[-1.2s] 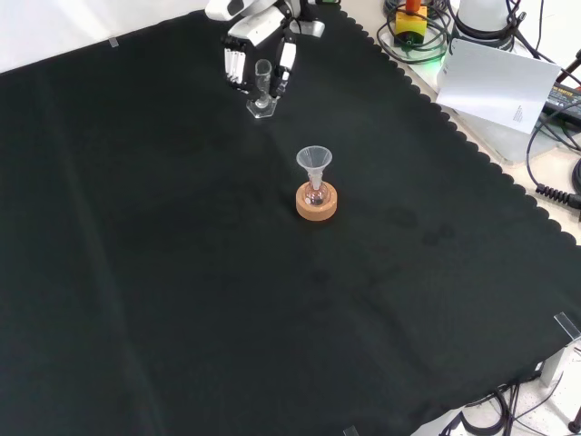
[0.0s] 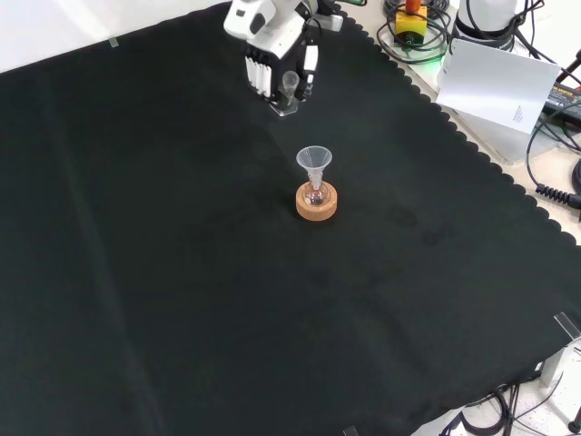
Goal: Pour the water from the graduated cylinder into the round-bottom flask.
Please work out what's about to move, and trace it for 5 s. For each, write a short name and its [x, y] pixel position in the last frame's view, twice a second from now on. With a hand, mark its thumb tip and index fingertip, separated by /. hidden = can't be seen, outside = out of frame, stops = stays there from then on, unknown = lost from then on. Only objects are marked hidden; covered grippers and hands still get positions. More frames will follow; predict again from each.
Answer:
clear graduated cylinder: [287, 94] [300, 100] [313, 106] [314, 106] [315, 106] [320, 110] [323, 112] [323, 114] hidden hidden hidden
white and black robot hand: [301, 97]/[281, 101] [314, 102]/[294, 112] [327, 107]/[307, 123] [328, 105]/[308, 123] [330, 104]/[311, 123] [333, 107]/[315, 126] [335, 107]/[317, 128] [335, 108]/[317, 129] [334, 109]/[317, 130] stops

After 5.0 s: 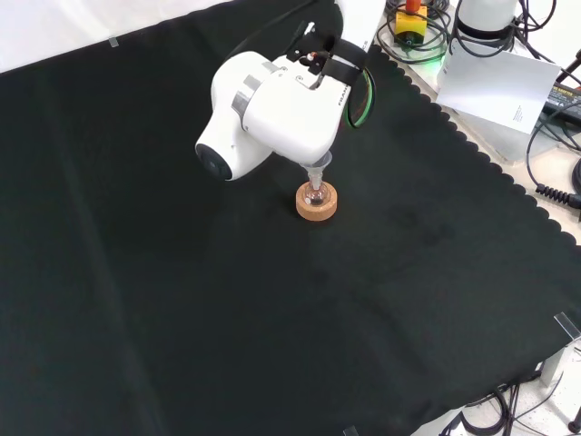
white and black robot hand: [330, 112]/[314, 133] [329, 113]/[313, 134] [327, 114]/[312, 135] [326, 114]/[311, 135] [326, 114]/[310, 135] [326, 115]/[311, 136] [327, 115]/[312, 136] [328, 115]/[313, 136] [328, 113]/[313, 134] [325, 107]/[308, 128] [322, 101]/[303, 122]

